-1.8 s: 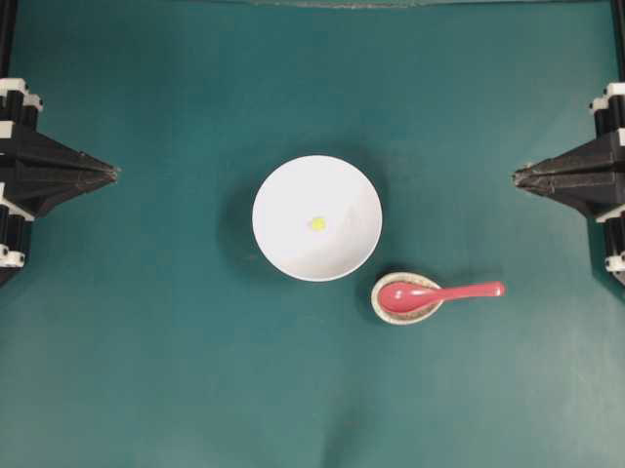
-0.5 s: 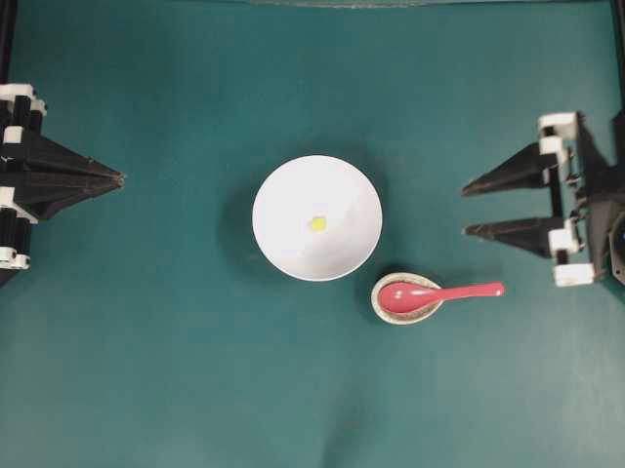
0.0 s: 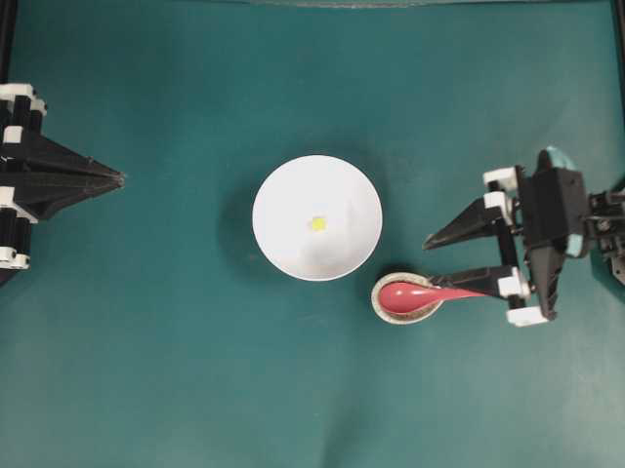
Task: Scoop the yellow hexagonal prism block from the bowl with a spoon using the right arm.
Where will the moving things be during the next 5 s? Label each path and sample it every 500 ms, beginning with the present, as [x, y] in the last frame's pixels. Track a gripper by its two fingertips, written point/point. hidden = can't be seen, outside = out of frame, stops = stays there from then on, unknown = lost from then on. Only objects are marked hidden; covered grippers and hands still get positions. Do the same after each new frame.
red spoon: [434, 294] [434, 294] [434, 294] [434, 294] [434, 294] [434, 295] [431, 295] [430, 297] [438, 288] [439, 271] [419, 251]
robot's right gripper: [440, 293]/[431, 232] [444, 319]/[435, 262] [448, 322]/[442, 267] [457, 319]/[451, 265] [457, 319]/[452, 268] [456, 318]/[451, 269] [453, 309]/[450, 275] [451, 313]/[447, 277] [469, 304]/[462, 266] [468, 287]/[461, 248] [443, 268]/[440, 230]

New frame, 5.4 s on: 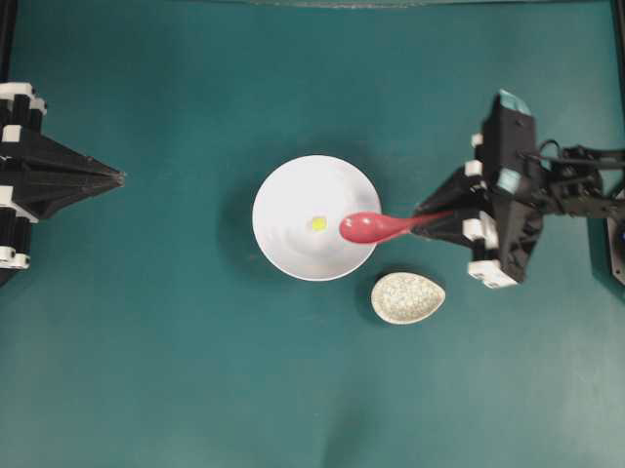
red spoon: [394, 225] [370, 217] [358, 221] [360, 222] [351, 220] [333, 217] [313, 214] [308, 209] [306, 205] [304, 191] [320, 165]
yellow hexagonal block: [318, 223] [318, 223] [318, 223] [316, 223] [309, 222] [294, 215] [278, 207] [271, 203] [269, 205] [265, 194] [278, 167]
robot's left gripper: [113, 177]/[113, 187] [127, 181]/[126, 191] [133, 184]/[132, 193] stops
robot's right gripper: [417, 239]/[419, 204] [390, 230]/[394, 196] [376, 234]/[380, 201] [377, 235]/[383, 203] [368, 234]/[375, 203] [339, 229]/[346, 198] [323, 222]/[331, 191] [317, 217]/[324, 184] [312, 212]/[319, 179] [311, 204]/[318, 171] [335, 176]/[341, 137]

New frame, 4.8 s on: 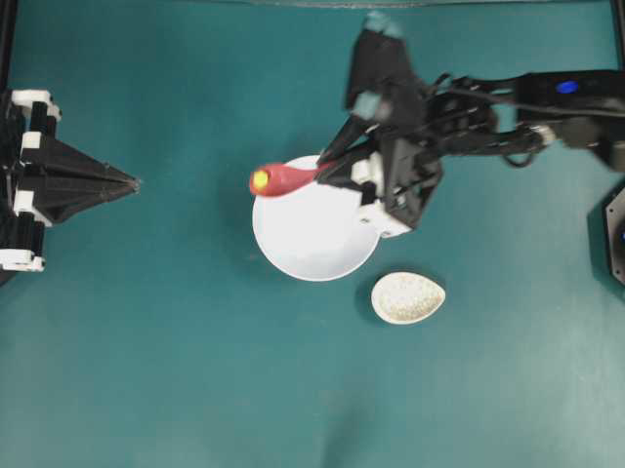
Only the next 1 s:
red spoon: [303, 175] [350, 147] [357, 150]
yellow hexagonal block: [260, 179] [311, 146] [319, 149]
robot's right gripper: [317, 187]/[323, 151] [378, 163]/[384, 123] [385, 165]/[390, 125]

